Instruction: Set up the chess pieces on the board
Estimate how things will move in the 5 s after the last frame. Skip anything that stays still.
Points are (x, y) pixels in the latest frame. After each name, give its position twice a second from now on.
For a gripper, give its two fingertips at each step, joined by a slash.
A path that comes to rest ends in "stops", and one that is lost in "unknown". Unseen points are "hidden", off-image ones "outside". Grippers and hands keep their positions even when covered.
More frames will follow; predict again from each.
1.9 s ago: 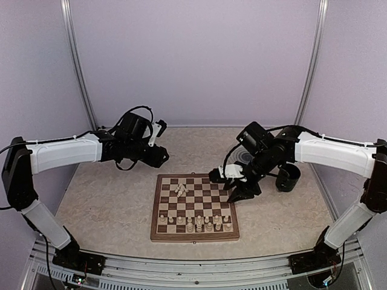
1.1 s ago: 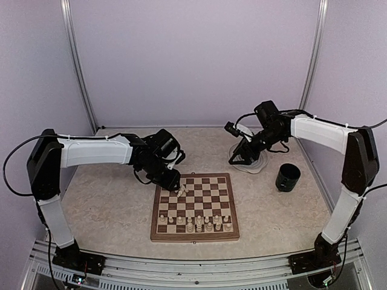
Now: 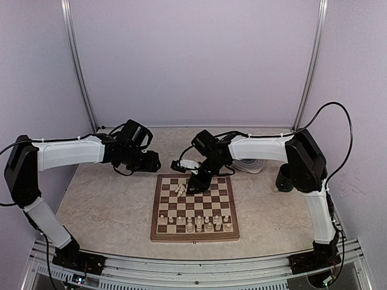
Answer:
white knight: (180, 193) (179, 192) (183, 197) (187, 191) (188, 191) (193, 192) (195, 193) (195, 196) stops
robot's left gripper: (147, 166)/(160, 166) (146, 165)/(159, 164) (154, 171)/(165, 170) (171, 174)/(181, 173) (177, 187)/(186, 185) (182, 186)/(190, 184) (178, 185)/(186, 184) (177, 183)/(185, 188) (179, 181)/(187, 188) (188, 187)/(195, 197) (187, 191)/(191, 197)
robot's right gripper: (188, 194)/(190, 187) (185, 192)/(186, 189) (190, 195)/(191, 193) (191, 188)/(192, 186) (192, 189)/(192, 187) (195, 187)/(195, 185) (196, 187)/(196, 185) (195, 190)/(195, 189) (200, 187)/(201, 181) (214, 175)/(216, 169) (215, 173)/(217, 167)

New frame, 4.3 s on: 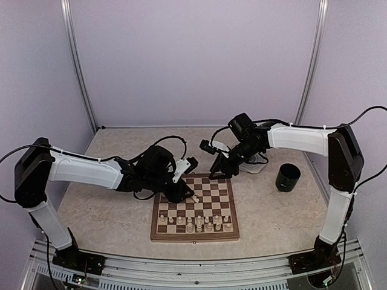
white knight: (195, 198) (194, 198) (194, 198) (193, 198) (193, 198) (190, 194) (188, 194) (188, 192) (194, 196) stops
robot's left gripper: (185, 185)/(193, 194) (188, 191)/(192, 198) (187, 190)/(192, 197) (188, 190)/(191, 196) (190, 190)/(192, 193) (188, 182)/(191, 183) (189, 187)/(191, 187) (189, 182)/(191, 182) (190, 184)/(192, 184) (192, 182)/(194, 182) (189, 183)/(190, 183)
robot's right gripper: (210, 178)/(212, 171) (215, 173)/(217, 167) (215, 173)/(217, 167) (214, 175)/(216, 169) (214, 175)/(216, 170) (206, 191)/(209, 177) (196, 192)/(200, 180) (195, 191)/(199, 181) (193, 191)/(198, 181) (198, 191)/(204, 181) (201, 192)/(208, 181)

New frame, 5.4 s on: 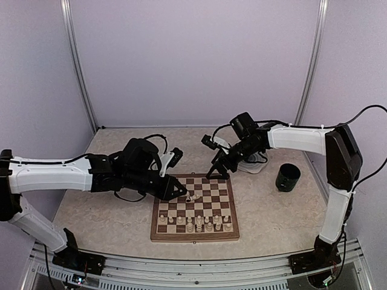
white rook: (187, 193) (163, 228) hidden hidden hidden (160, 228) stops
robot's left gripper: (183, 190)/(185, 191) (162, 221)/(164, 222) (161, 226)/(163, 227) (161, 227)/(163, 228) (161, 213)/(172, 219) (157, 169)/(169, 170) (160, 177)/(170, 177) (161, 179)/(171, 178) (168, 186)/(178, 184) (176, 195)/(184, 192) (184, 196)/(191, 195)
robot's right gripper: (207, 178)/(213, 164) (208, 179)/(214, 164) (208, 179)/(214, 164) (208, 179)/(214, 164) (209, 169)/(216, 154) (212, 160)/(214, 148) (200, 197)/(198, 187) (197, 202)/(196, 198) stops

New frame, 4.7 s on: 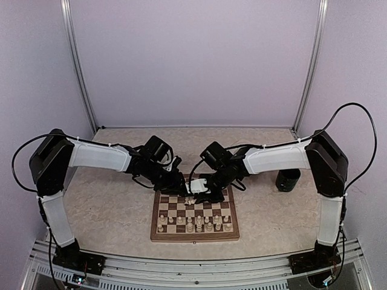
white bishop: (187, 201) (188, 202) (187, 202) (183, 199) (177, 196) hidden hidden hidden (182, 190) (188, 187) (191, 186)
white knight: (193, 202) (193, 202) hidden hidden hidden hidden hidden (203, 195) (202, 192) hidden hidden
robot's left gripper: (181, 193)/(189, 190) (185, 197)/(191, 196) (191, 198)/(193, 198) (183, 192)/(184, 192) (179, 193)/(187, 193) (169, 200)/(176, 201) (174, 200)/(178, 201) (174, 199)/(178, 200) (177, 196)/(180, 197) (185, 191)/(188, 192) (188, 190)/(190, 191)
robot's right gripper: (196, 203)/(196, 200) (198, 203)/(197, 201) (200, 202)/(199, 200) (203, 202)/(202, 199) (205, 202)/(204, 197) (205, 202)/(204, 197) (206, 202)/(206, 197) (205, 176)/(205, 169) (195, 179)/(195, 176) (194, 181)/(194, 180) (193, 181)/(193, 181)

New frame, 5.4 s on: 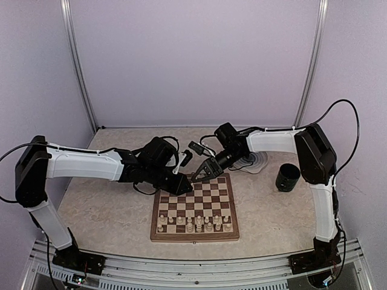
white bishop: (192, 185) (186, 195) (179, 205) (179, 217) (179, 227) stops
robot's left gripper: (188, 188)/(191, 189) (182, 185)/(189, 188) (142, 160)/(153, 162) (130, 162)/(141, 164) (132, 162)/(144, 165) (133, 164)/(144, 166) (141, 166)/(152, 169) (189, 164)/(197, 171) (193, 179)/(199, 185) stops
robot's right gripper: (193, 181)/(193, 181) (193, 181)/(194, 180) (180, 194)/(180, 192) (177, 225)/(176, 222) (178, 226)/(177, 223) (178, 229)/(177, 225) (175, 221)/(172, 212) (226, 167)/(226, 160) (233, 168)/(234, 162) (232, 171)/(233, 164) (231, 171)/(232, 164)

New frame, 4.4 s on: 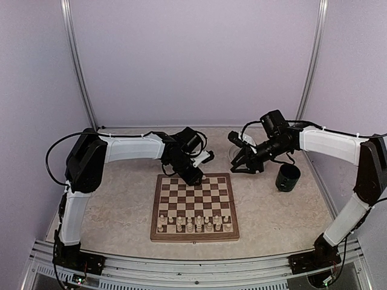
white knight: (202, 178) (202, 178) (202, 178) (202, 179) (207, 173) (215, 163) (218, 163) (218, 163) (202, 174) (174, 207) (170, 226)
robot's left gripper: (195, 179)/(200, 184) (193, 177)/(199, 183) (198, 177)/(202, 182) (198, 180)/(200, 182) (204, 174)/(206, 176) (211, 167)/(213, 168) (215, 167)/(216, 168) (213, 166)/(218, 170) (163, 129)/(182, 136) (133, 136)/(154, 141) (138, 138)/(159, 145)
robot's right gripper: (232, 170)/(233, 164) (231, 171)/(232, 164) (231, 171)/(232, 164) (230, 171)/(231, 164) (224, 167)/(225, 164) (223, 164)/(221, 163) (222, 165)/(220, 165) (220, 165)/(220, 165) (204, 164)/(204, 162) (172, 213)/(172, 211) (170, 225)/(170, 223)

